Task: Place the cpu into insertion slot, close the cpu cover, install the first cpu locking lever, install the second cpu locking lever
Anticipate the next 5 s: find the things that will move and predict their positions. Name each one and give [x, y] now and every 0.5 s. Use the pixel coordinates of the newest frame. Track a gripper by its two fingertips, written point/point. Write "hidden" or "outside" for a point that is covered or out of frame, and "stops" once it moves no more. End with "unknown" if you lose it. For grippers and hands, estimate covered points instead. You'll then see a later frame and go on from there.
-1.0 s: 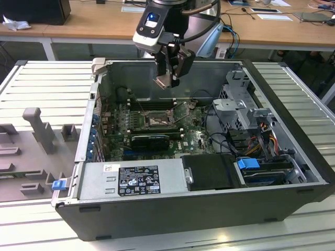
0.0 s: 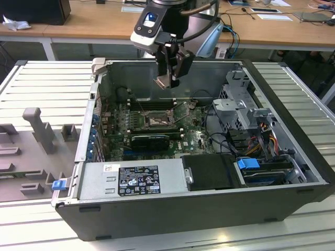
square silver CPU: [166, 80] [166, 81] [167, 82] [167, 83] [167, 84] [167, 85] [167, 85] [167, 86] [168, 87] stops
gripper: [173, 87]/[163, 77] [173, 88]/[164, 77] [173, 89]/[164, 78] [172, 91]/[164, 80] [172, 92]/[165, 81] [171, 92]/[165, 81] [171, 92]/[166, 81] [171, 93]/[167, 82] [170, 94]/[167, 83] stops

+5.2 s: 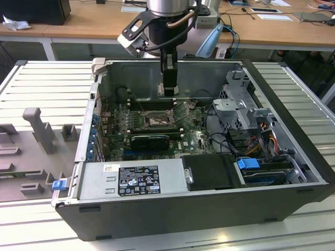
square silver CPU: [168, 89] [168, 90] [168, 91] [167, 92] [167, 94] [167, 96] [167, 97] stops
gripper: [169, 96]/[168, 85] [169, 97]/[168, 86] [169, 98]/[168, 87] [169, 98]/[168, 87] [168, 100]/[168, 89] [168, 103]/[167, 92] [169, 104]/[166, 93] stops

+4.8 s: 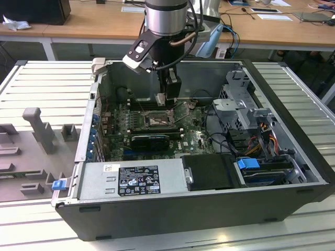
square silver CPU: [165, 98] [165, 100] [165, 102] [165, 103] [165, 104] [165, 104] [165, 104] [165, 104] [165, 104] [165, 105] [164, 107]
gripper: [169, 106]/[165, 95] [168, 108]/[165, 97] [167, 111]/[165, 100] [167, 111]/[164, 100] [167, 111]/[165, 100] [167, 111]/[165, 100] [167, 112]/[165, 100] [167, 112]/[165, 100] [167, 112]/[165, 100] [167, 112]/[165, 101] [166, 116]/[164, 105]

